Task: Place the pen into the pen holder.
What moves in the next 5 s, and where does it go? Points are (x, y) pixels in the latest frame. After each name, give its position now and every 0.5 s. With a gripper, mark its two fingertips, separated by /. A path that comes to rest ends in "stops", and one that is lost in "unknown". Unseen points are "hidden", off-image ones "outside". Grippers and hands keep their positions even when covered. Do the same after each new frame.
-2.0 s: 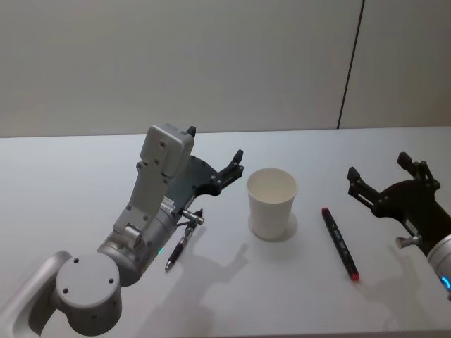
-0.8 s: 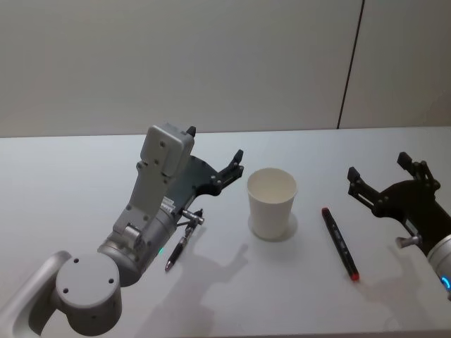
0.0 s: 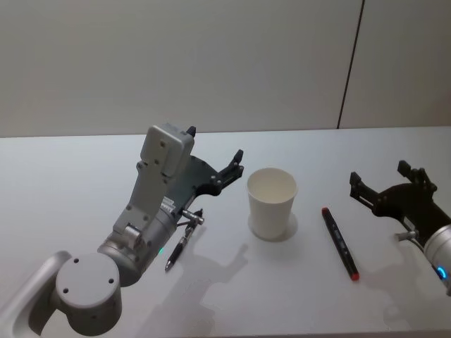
black marker with red ends: (340, 244) (340, 244) (340, 244) (340, 244) (339, 244) (338, 244) (335, 245) (332, 242) (334, 229) (335, 201) (332, 167)
robot's right gripper: (352, 177)/(398, 165) (345, 196)/(388, 187) (329, 215)/(371, 206) (314, 229)/(355, 220) (310, 239)/(348, 232) (316, 241)/(338, 237) (318, 241)/(336, 238) (324, 236)/(332, 234) (326, 222)/(334, 221) (328, 193)/(336, 191) (327, 161)/(335, 159)

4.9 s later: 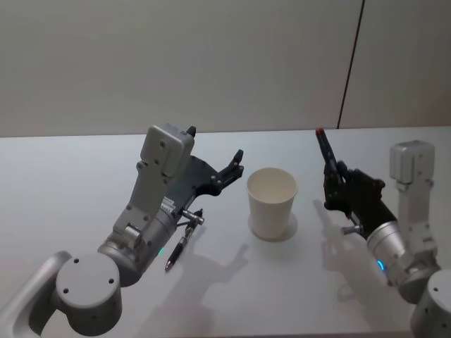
black marker with red ends: (335, 173) (320, 144) (297, 131) (279, 138) (267, 154) (259, 177) (260, 182) (270, 185) stops
robot's right gripper: (328, 167)/(336, 165) (317, 136)/(325, 133) (289, 128)/(297, 124) (270, 135)/(277, 131) (257, 139)/(264, 135) (247, 141)/(262, 132) (237, 146)/(268, 127) (241, 140)/(278, 120) (269, 126)/(309, 114) (305, 125)/(348, 117) (333, 142)/(378, 136)

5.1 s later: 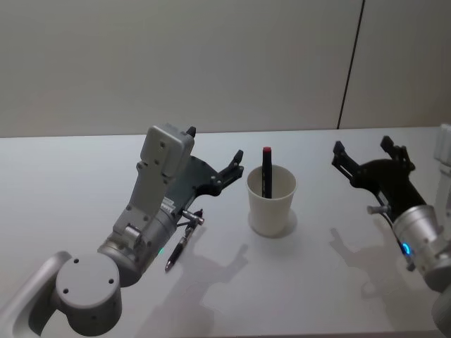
robot's left gripper: (191, 131)/(236, 154) (191, 131)/(236, 154) (184, 141)/(228, 162) (173, 164)/(214, 179) (163, 189)/(203, 199) (158, 212)/(197, 222) (156, 232)/(194, 244) (156, 241)/(194, 253) (156, 236)/(193, 249) (162, 239)/(186, 248) (168, 244)/(182, 250)
robot's right gripper: (336, 145)/(381, 139) (349, 157)/(395, 151) (352, 160)/(398, 155) stops

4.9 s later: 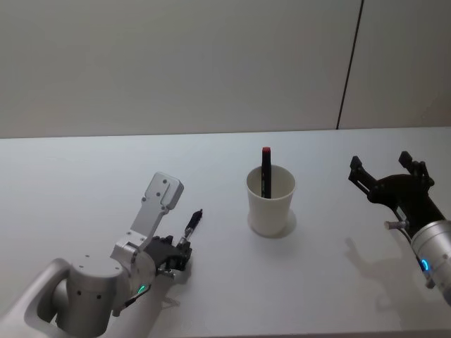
black and silver ballpoint pen: (184, 240) (183, 239) (184, 227) (185, 215) (188, 192) (198, 160) (223, 125) (250, 105) (269, 93) (274, 91) (275, 90)
robot's left gripper: (168, 243)/(182, 249) (169, 244)/(179, 248) (173, 237)/(179, 240) (175, 227)/(181, 229) (177, 201)/(183, 204) (185, 170)/(191, 173) (206, 139)/(213, 143) (238, 115)/(245, 120) (250, 107)/(257, 112) (254, 105)/(260, 110) (255, 104)/(261, 110)
robot's right gripper: (353, 161)/(400, 156) (353, 161)/(400, 156) (353, 161)/(400, 156) (353, 161)/(400, 156) (353, 161)/(400, 156) (353, 161)/(400, 156) (353, 161)/(400, 156) (353, 161)/(400, 156) (346, 153)/(391, 147) (350, 140)/(393, 136) (349, 125)/(386, 123)

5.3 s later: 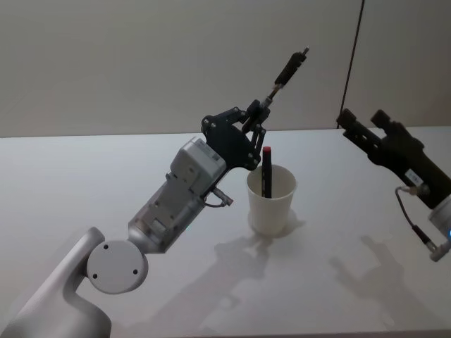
black and silver ballpoint pen: (275, 90) (275, 90) (275, 90) (275, 90) (275, 90) (275, 90) (275, 89) (278, 87) (288, 83) (311, 77) (327, 78)
robot's left gripper: (255, 104)/(262, 110) (255, 104)/(262, 109) (255, 104)/(262, 109) (255, 104)/(262, 109) (255, 104)/(262, 109) (255, 104)/(262, 109) (255, 104)/(262, 109) (249, 96)/(271, 114) (239, 88)/(281, 122) stops
robot's right gripper: (341, 115)/(374, 114) (321, 98)/(352, 99) (312, 79)/(346, 85) (292, 64)/(331, 74) (275, 59)/(313, 69) (278, 58)/(298, 64) (288, 58)/(295, 59) (293, 53)/(299, 55) (296, 49)/(302, 51) (318, 42)/(325, 44) (347, 43)/(355, 43)

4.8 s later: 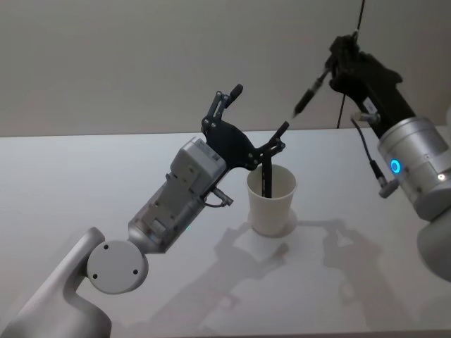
black and silver ballpoint pen: (325, 74) (330, 84) (333, 94) (330, 104) (328, 114) (320, 125) (307, 138) (297, 164) (284, 191) (273, 199) (273, 199)
robot's right gripper: (338, 43)/(345, 44) (352, 49)/(360, 49) (332, 74)/(340, 72) (319, 95)/(327, 93) (329, 94)/(337, 92) (323, 108)/(330, 106) (308, 120)/(315, 118) (297, 122)/(303, 120) (279, 126)/(300, 119) (269, 130)/(307, 117) (268, 130)/(309, 116)

